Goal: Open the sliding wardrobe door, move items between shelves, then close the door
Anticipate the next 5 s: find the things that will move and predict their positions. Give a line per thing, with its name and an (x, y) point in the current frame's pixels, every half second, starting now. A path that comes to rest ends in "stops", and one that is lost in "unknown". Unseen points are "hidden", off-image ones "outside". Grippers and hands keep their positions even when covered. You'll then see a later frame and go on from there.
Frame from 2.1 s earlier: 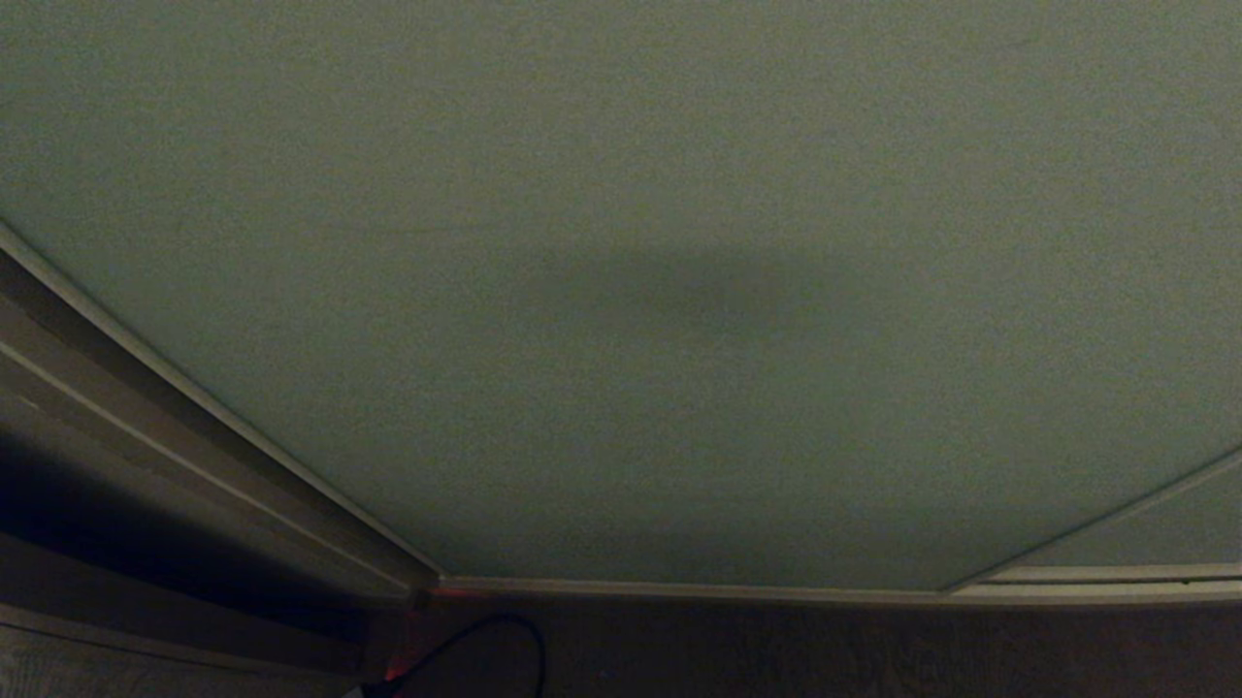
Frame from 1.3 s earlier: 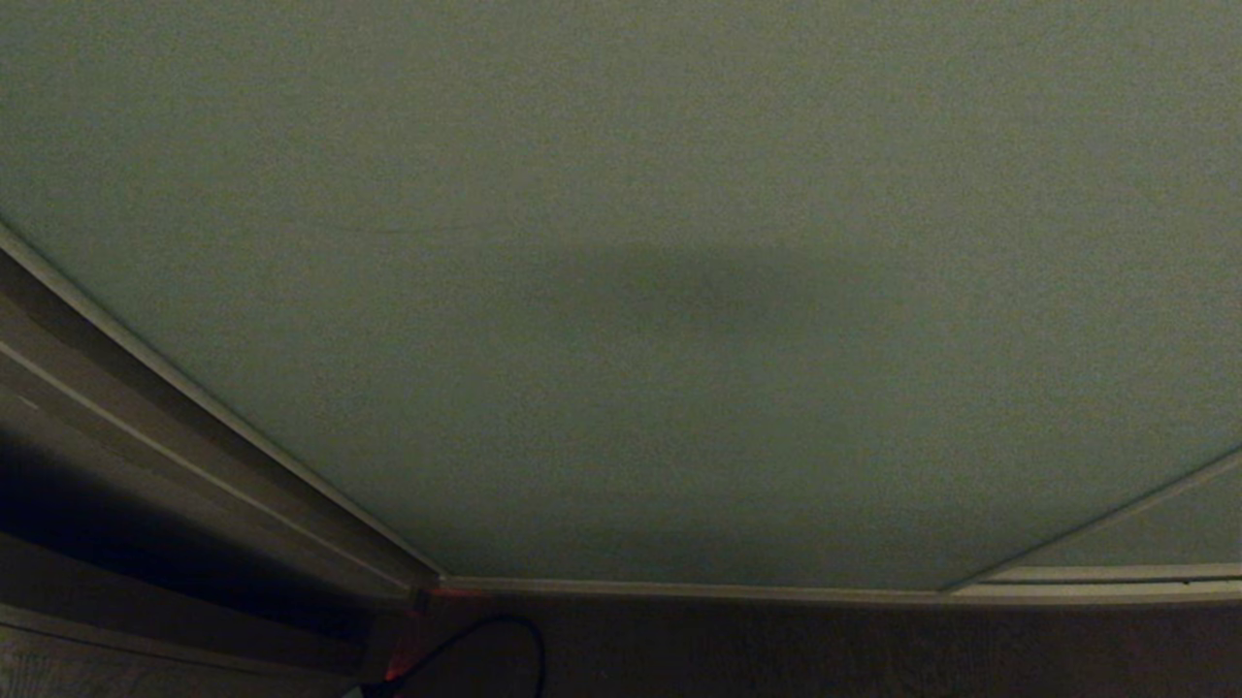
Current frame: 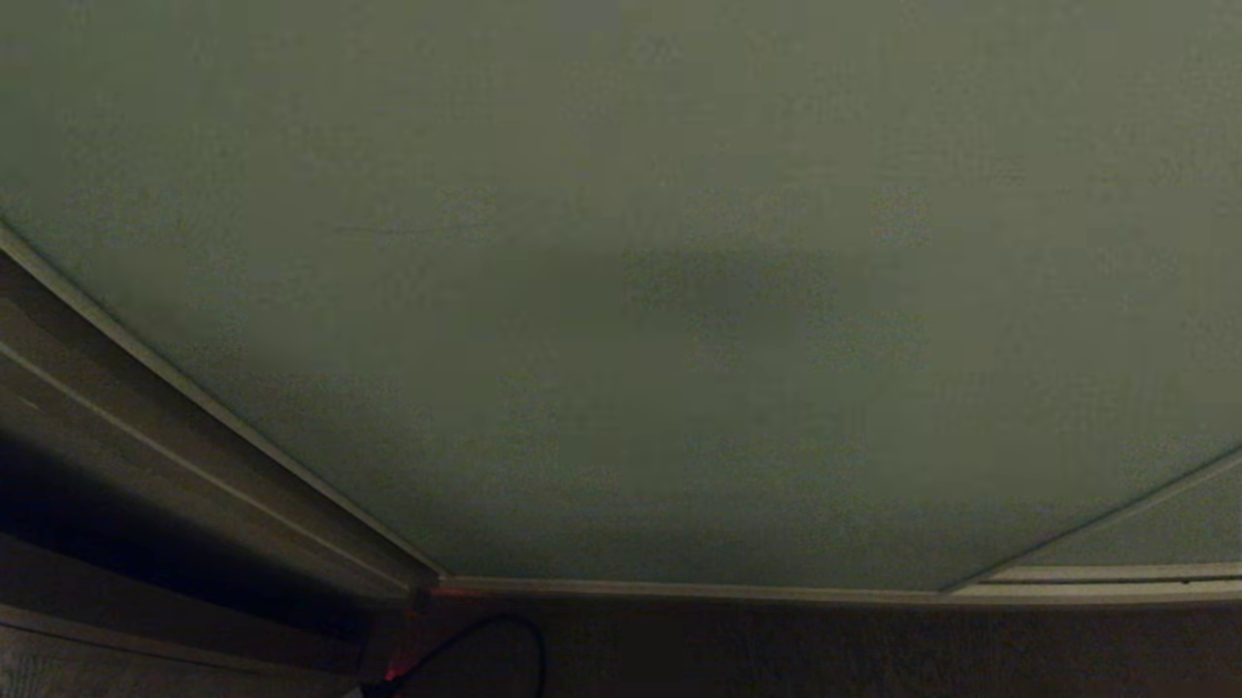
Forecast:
pale green sliding wardrobe door: (656, 268) (656, 268) (656, 268) (656, 268) (656, 268) (659, 268) (670, 268) (688, 268) (702, 268) (711, 268) (716, 268)

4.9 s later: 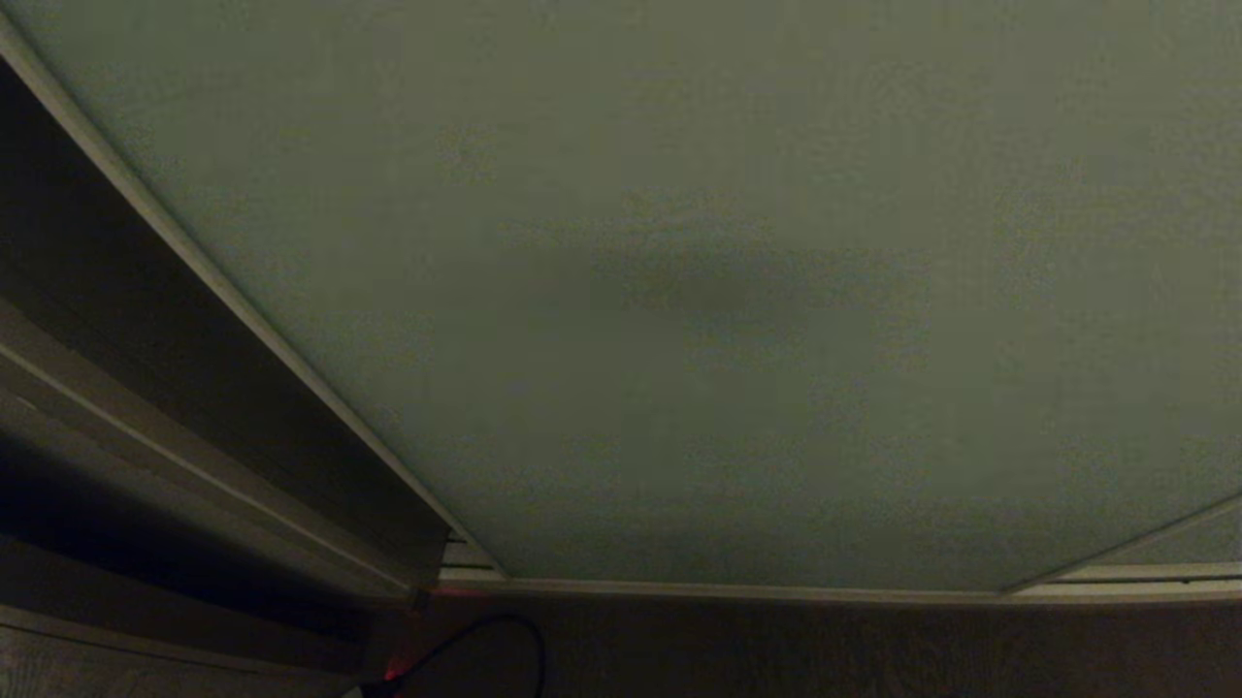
pale green sliding wardrobe door: (716, 268) (716, 268) (728, 269) (785, 275) (882, 286) (981, 312) (1091, 401) (1115, 467) (1143, 529) (1165, 547) (1179, 555)
robot's left gripper: outside outside outside outside outside outside outside (203, 113) outside (0, 645) outside

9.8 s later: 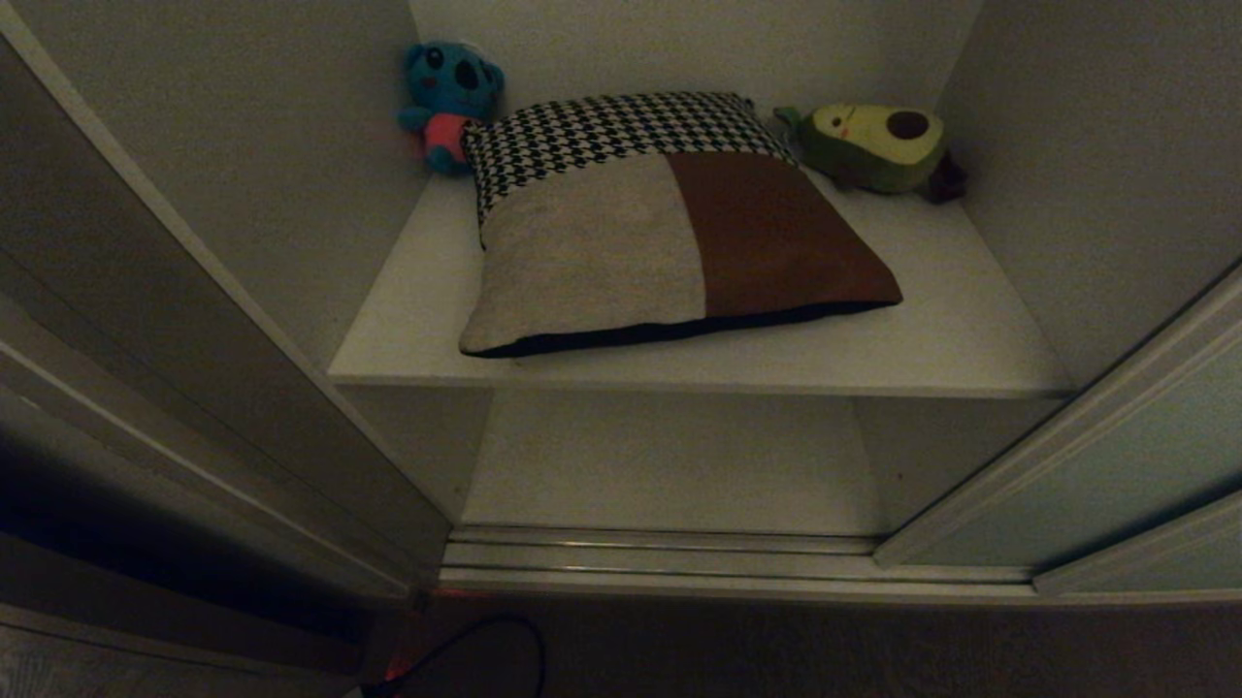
robot's left gripper: outside outside outside outside outside outside (49, 370) (299, 280) (379, 310) (427, 305) (452, 308)

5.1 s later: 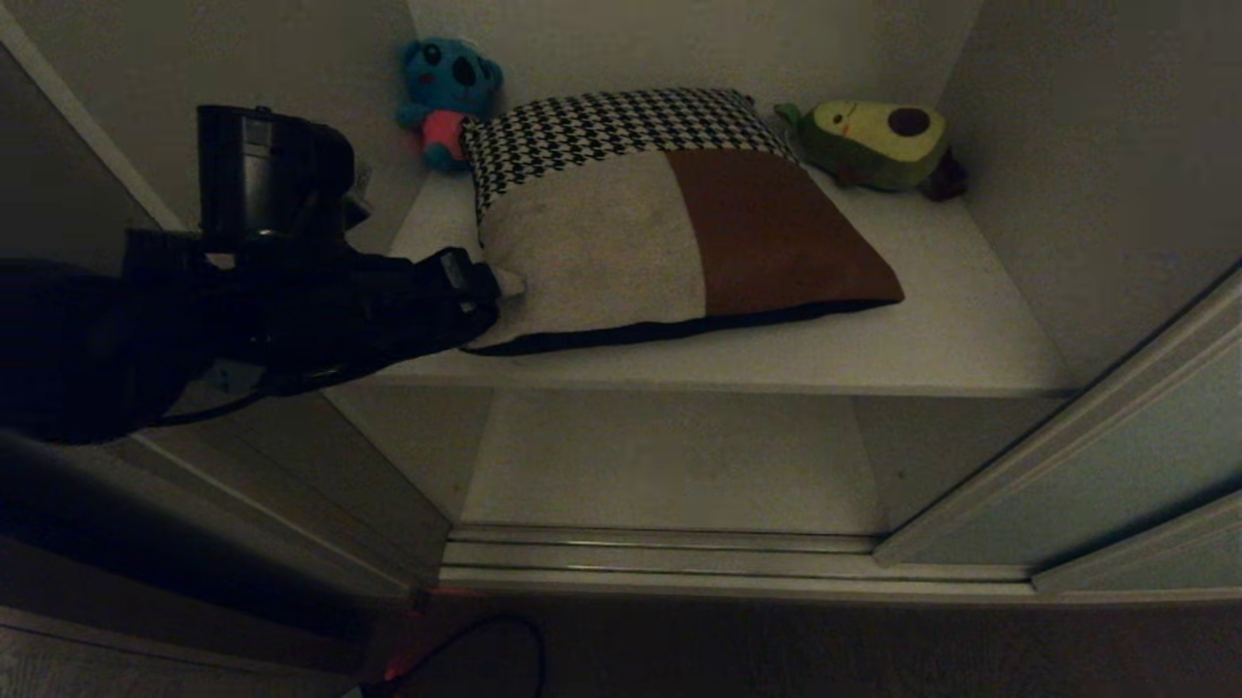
robot's left gripper: (462, 302) (502, 280) (515, 318) (523, 322) (526, 301) (532, 307) (519, 296) (513, 286) (518, 283) (528, 285) (534, 298)

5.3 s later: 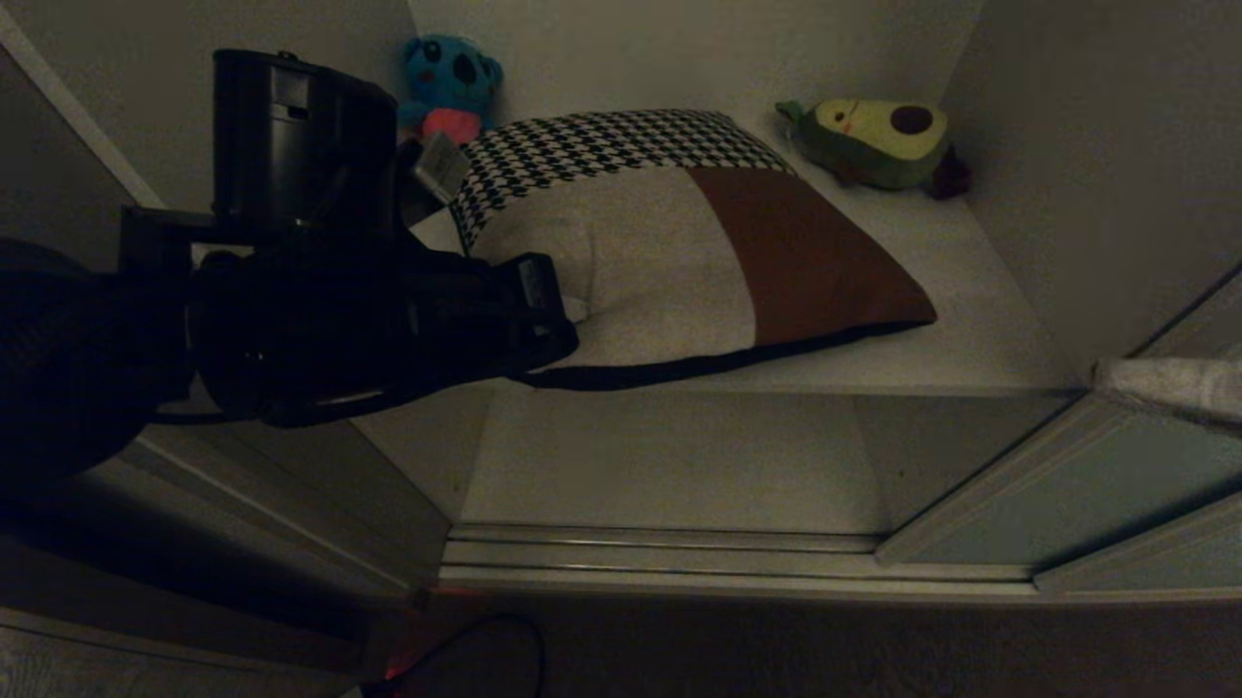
patchwork houndstooth pillow: (662, 252) (660, 262) (653, 267) (649, 276) (649, 283) (651, 283) (662, 284) (676, 286) (691, 288) (714, 290) (730, 291)
robot's left gripper: (550, 313) (541, 330) (531, 311) (521, 341) (523, 350) (526, 352) (534, 351) (537, 350) (542, 343) (543, 338) (536, 321)
robot's right gripper: (1181, 381) (1031, 364) (963, 378) (927, 348) (931, 318) (928, 317) (928, 316) (938, 313) (954, 315) (983, 322) (1012, 329)

